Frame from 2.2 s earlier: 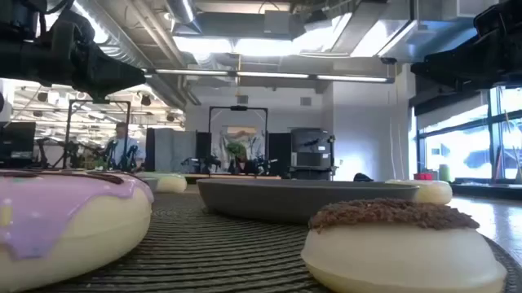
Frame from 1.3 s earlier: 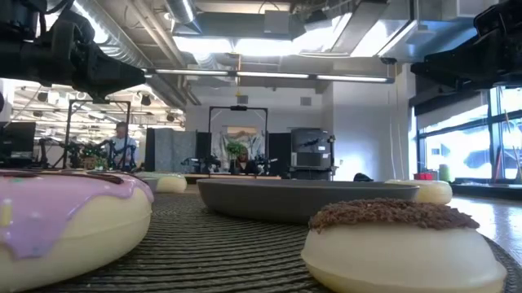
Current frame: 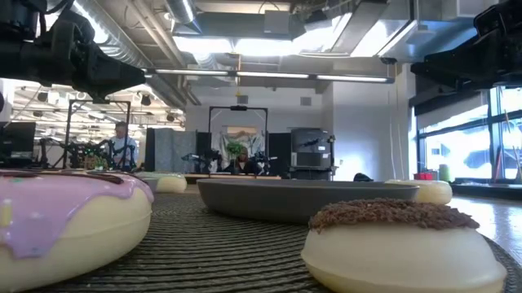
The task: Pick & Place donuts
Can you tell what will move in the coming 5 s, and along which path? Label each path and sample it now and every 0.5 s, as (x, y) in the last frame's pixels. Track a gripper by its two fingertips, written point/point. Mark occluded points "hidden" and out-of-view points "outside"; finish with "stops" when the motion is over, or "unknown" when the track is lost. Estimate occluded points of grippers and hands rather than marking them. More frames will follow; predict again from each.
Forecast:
white iced donut: (418, 192) (418, 192) (418, 192) (418, 192) (418, 192) (418, 192) (418, 192) (418, 192) (418, 192) (419, 191) (364, 174)
robot's right gripper: (423, 61)/(410, 69) (423, 61)/(410, 69) (423, 61)/(410, 69) (423, 61)/(410, 69) (422, 58)/(410, 72) (425, 56)/(410, 73) (422, 63)/(407, 76) (400, 141)/(400, 148) (413, 179)/(412, 179) (417, 186)/(416, 186) (352, 116)/(352, 117)

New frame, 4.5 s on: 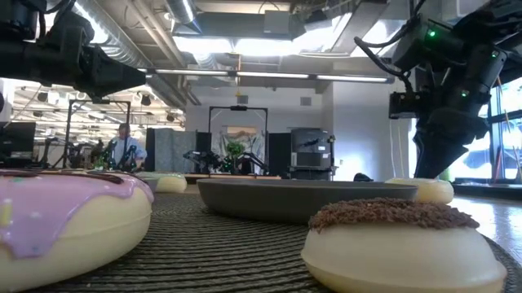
white iced donut: (419, 191) (364, 174) (308, 157) (299, 167) (303, 175) (302, 176) (301, 179) stops
robot's left gripper: (145, 81)/(145, 77) (145, 81)/(145, 77) (145, 81)/(145, 77) (145, 81)/(145, 77) (145, 82)/(145, 77) (145, 81)/(145, 77) (145, 81)/(145, 77) (145, 80)/(145, 76) (145, 79)/(146, 72) (148, 73)/(143, 55) (105, 99)/(107, 89)
robot's right gripper: (417, 186)/(416, 186) (352, 116)/(352, 117) (300, 145)/(299, 146) (303, 166)/(302, 167) (307, 168)/(304, 169) (301, 162)/(298, 164) (305, 157)/(302, 159) (347, 127)/(344, 131) (345, 88)/(345, 93) (326, 63)/(326, 65) (329, 75)/(328, 79)

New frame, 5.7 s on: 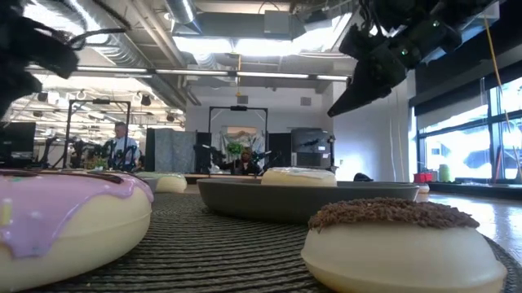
small chocolate topped donut: hidden hidden hidden hidden hidden (28, 155) hidden hidden (57, 162) hidden hidden
robot's left gripper: outside outside outside outside outside (20, 149)/(19, 148) (49, 185)/(48, 185) (51, 184)/(51, 183) (63, 167)/(62, 166) (64, 171)/(61, 167) outside

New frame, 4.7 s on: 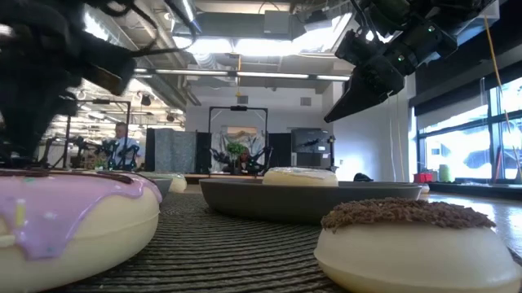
orange topped donut: hidden hidden hidden hidden hidden hidden (30, 100) (15, 142) (4, 173) stops
robot's left gripper: (18, 156)/(12, 150) outside outside outside outside outside (14, 97)/(14, 97) (4, 161)/(4, 161) outside outside (76, 135)/(81, 129)

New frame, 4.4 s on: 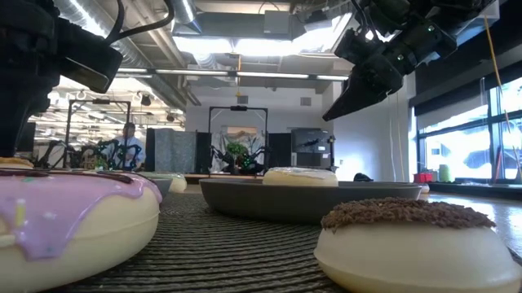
green iced donut: (158, 183) (158, 183) (158, 183) (158, 183) (158, 183) (158, 183) (188, 164) (218, 145) (248, 126) (255, 163) (257, 164)
robot's left gripper: outside (38, 146)/(40, 141) (175, 125)/(179, 122) (174, 140)/(180, 139) (164, 176)/(171, 178) (165, 181)/(171, 183) (167, 180)/(168, 180) (229, 109)/(229, 109) (258, 111)/(258, 111) (266, 149)/(266, 149) (266, 150)/(266, 150)

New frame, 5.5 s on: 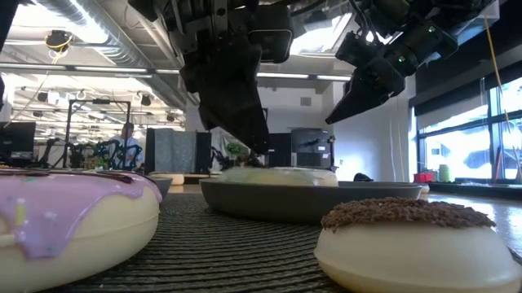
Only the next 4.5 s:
pink iced donut: (58, 229) (58, 229) (58, 229) (58, 229) (58, 229) (60, 226) (296, 34) (352, 119) (364, 175) (365, 174)
robot's left gripper: (266, 152)/(267, 148) (238, 110)/(237, 99) (180, 96)/(140, 54) (154, 117)/(75, 79) (147, 195)/(91, 196) (122, 188)/(112, 188) (307, 42)/(307, 40) (344, 114)/(345, 114) (352, 162)/(354, 161) (349, 164)/(356, 160)
robot's right gripper: (329, 122)/(327, 123) (329, 122)/(328, 123) (326, 119)/(325, 120) (326, 119)/(326, 121) (326, 119)/(326, 121) (326, 119)/(326, 121) (327, 116)/(326, 117) (335, 105)/(335, 105) stops

